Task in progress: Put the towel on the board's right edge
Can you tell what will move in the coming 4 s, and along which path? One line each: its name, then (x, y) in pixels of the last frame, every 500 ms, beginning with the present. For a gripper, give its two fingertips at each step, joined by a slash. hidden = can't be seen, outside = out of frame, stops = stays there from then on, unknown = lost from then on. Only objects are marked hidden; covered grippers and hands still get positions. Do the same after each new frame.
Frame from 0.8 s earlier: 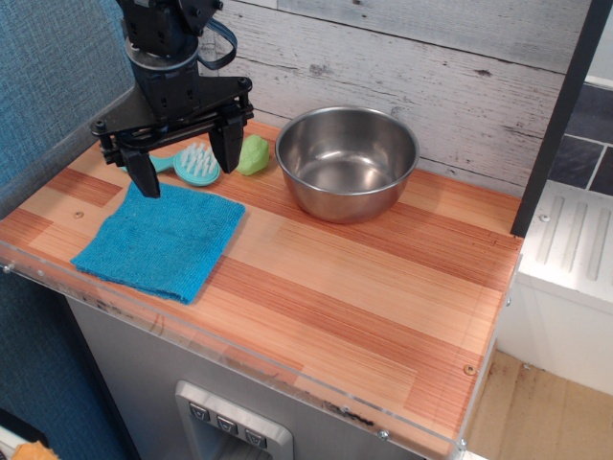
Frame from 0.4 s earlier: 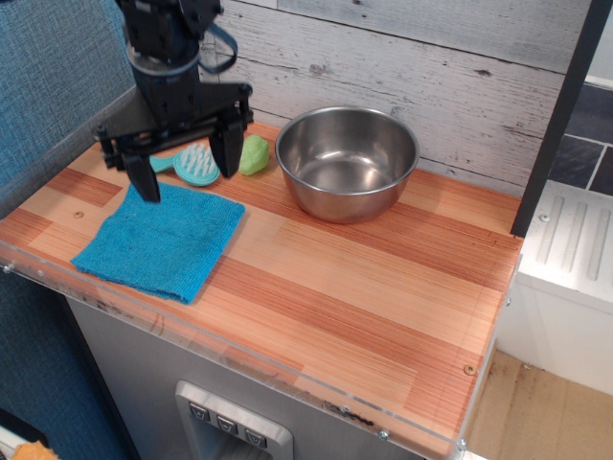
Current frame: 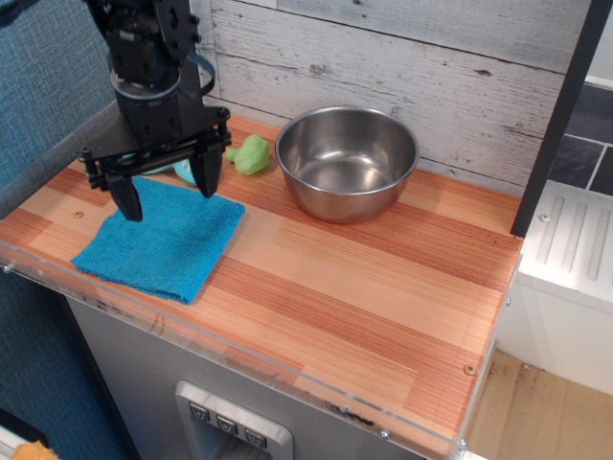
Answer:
blue towel: (160, 241) (160, 241) (166, 242) (183, 245) (261, 274) (356, 311) (413, 333) stops
black robot gripper: (134, 219)/(209, 195) (127, 244)/(196, 220) (130, 261)/(194, 235) (149, 265)/(208, 236) (230, 294)/(294, 267) (327, 328)/(398, 306) (371, 328)/(445, 306) (345, 243)/(425, 214) (337, 199)/(423, 165)

